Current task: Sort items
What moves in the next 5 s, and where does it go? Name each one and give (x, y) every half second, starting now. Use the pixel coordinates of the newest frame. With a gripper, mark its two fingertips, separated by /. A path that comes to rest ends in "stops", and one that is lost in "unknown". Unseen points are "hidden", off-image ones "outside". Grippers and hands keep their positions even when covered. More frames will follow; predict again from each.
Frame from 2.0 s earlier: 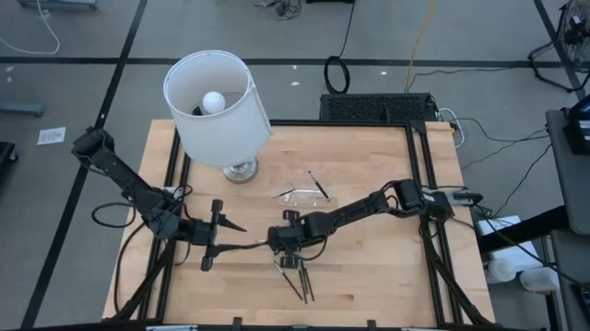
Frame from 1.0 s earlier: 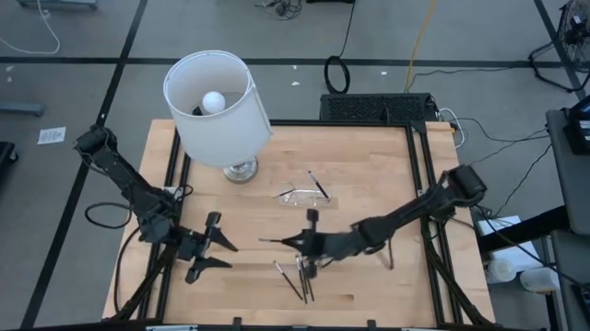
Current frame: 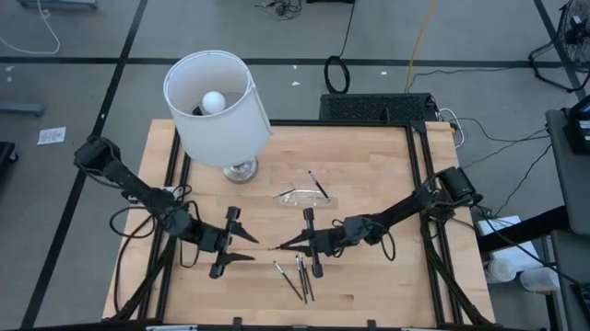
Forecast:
thin black makeup brush: (276, 248) (271, 247) (266, 245) (262, 244) (263, 244) (249, 230) (248, 199) (264, 186) (280, 188) (283, 188) (287, 186)
robot's left gripper: (259, 242)/(255, 258) (261, 240)/(257, 256) (262, 239)/(257, 255) (260, 245)/(259, 249) (260, 246)/(260, 247) (244, 232)/(244, 233) (243, 194)/(243, 195) (258, 180)/(258, 181) (280, 187)/(280, 187) (280, 186)/(281, 187) (287, 182)/(287, 183)
robot's right gripper: (281, 246)/(281, 245) (266, 242)/(266, 242) (265, 238)/(265, 238) (265, 238)/(265, 238) (267, 243)/(267, 243) (295, 244)/(295, 244) (312, 237)/(312, 237) (318, 228)/(318, 228) stops

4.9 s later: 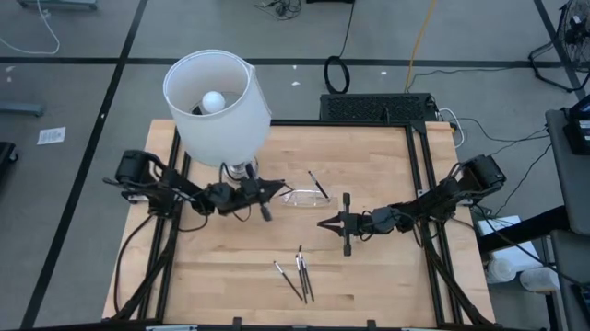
robot's left gripper: (285, 182)/(285, 183) (289, 183)/(289, 184) (290, 184)/(290, 185) (290, 184)/(292, 189) (270, 227)/(270, 234) (261, 244)/(261, 245) (262, 236)/(261, 236) (260, 236)/(260, 236) (250, 205)/(250, 206) (241, 187)/(241, 187) (237, 178)/(237, 178)

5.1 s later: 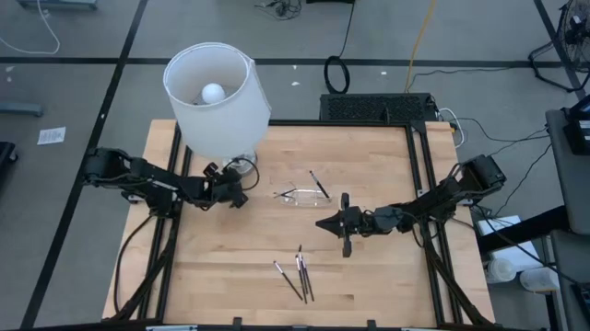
robot's left gripper: (236, 176)/(236, 176) (235, 172)/(235, 172) (241, 187)/(241, 187) (258, 236)/(258, 237) (246, 254)/(246, 254) stops
robot's right gripper: (315, 223)/(315, 223) (315, 223)/(315, 223) (315, 223)/(315, 223) (315, 224)/(315, 224) (315, 223)/(315, 223) (298, 246)/(298, 246) (293, 285)/(293, 285) (302, 279)/(305, 270) (303, 276)/(308, 266) (306, 274)/(310, 265) (320, 267)/(324, 258)

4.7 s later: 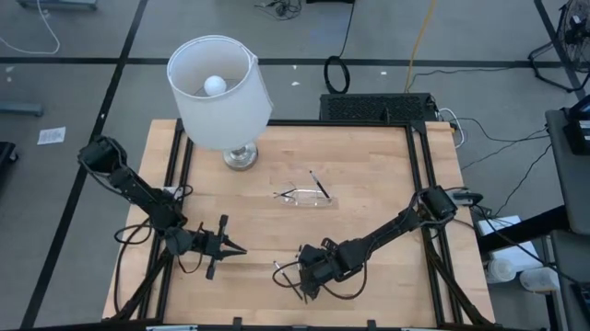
thin black makeup brush: hidden hidden hidden hidden (298, 241) (311, 225) (317, 215) (306, 198) (298, 184) stops
robot's right gripper: (310, 272)/(315, 263) (324, 265)/(328, 257) (330, 259)/(330, 258) (308, 250)/(308, 250) (298, 241)/(298, 241) (310, 226)/(310, 226) (323, 215)/(323, 215) (305, 190)/(305, 190) (294, 179)/(294, 179) (295, 180)/(295, 180) (299, 183)/(299, 183)

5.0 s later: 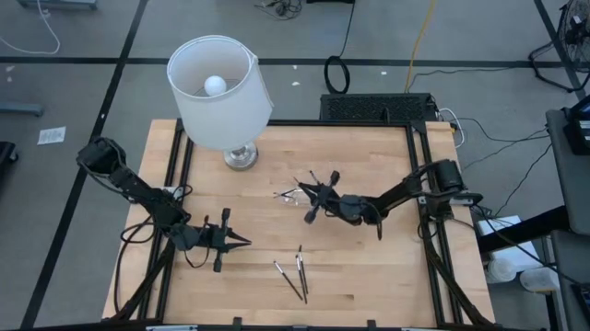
robot's right gripper: (299, 183)/(299, 183) (300, 182)/(300, 182) (302, 182)/(302, 182) (300, 184)/(301, 183) (300, 183)/(301, 182) (297, 195)/(297, 194) (310, 217)/(310, 217) (301, 224)/(301, 224) (298, 245)/(298, 245) (300, 274)/(300, 274) (299, 275)/(299, 275)

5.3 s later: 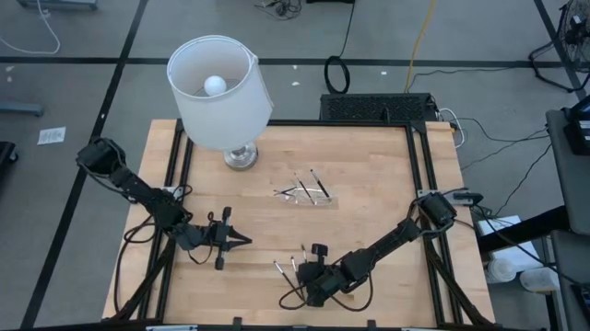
thin black makeup brush: (308, 268) (313, 268) (325, 268) (329, 272) (337, 273) (342, 270) (352, 264) (354, 263) (354, 263) (355, 263) (359, 257)
robot's right gripper: (300, 275)/(300, 275) (312, 272)/(312, 272) (317, 280)/(317, 280) (330, 297)/(330, 297) (348, 287)/(348, 287) (352, 275)/(352, 275) (354, 276)/(354, 276) (366, 291)/(366, 291) (357, 288)/(357, 288) (368, 286)/(368, 286) (374, 277)/(374, 277)

